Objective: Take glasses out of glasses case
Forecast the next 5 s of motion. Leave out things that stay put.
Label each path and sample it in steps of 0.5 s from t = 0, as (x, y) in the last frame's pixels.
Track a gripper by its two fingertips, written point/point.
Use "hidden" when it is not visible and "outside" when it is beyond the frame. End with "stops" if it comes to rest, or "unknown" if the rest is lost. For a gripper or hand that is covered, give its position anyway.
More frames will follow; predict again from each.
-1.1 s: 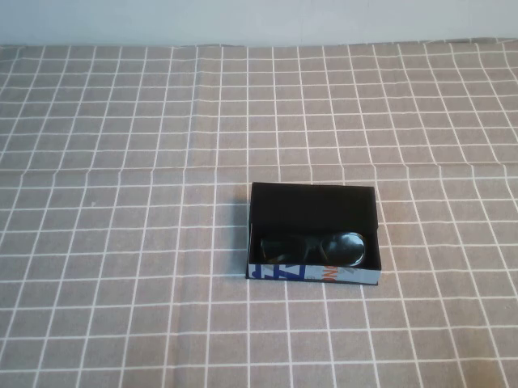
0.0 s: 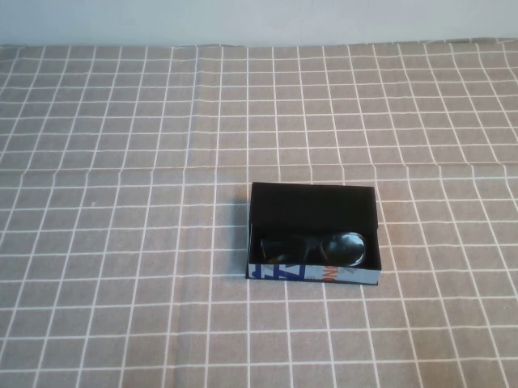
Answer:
black-framed glasses: (312, 249) (312, 249) (312, 249) (315, 259) (315, 258) (317, 253) (350, 240) (451, 238) (457, 265) (438, 276) (434, 277)
robot's right gripper: outside outside (439, 230)/(439, 230) (336, 234)/(337, 231) (313, 260)/(315, 236) (307, 268)/(310, 245) (328, 230)/(330, 225) (425, 189)/(432, 188) (454, 267)/(460, 266) (430, 259)/(450, 255) outside

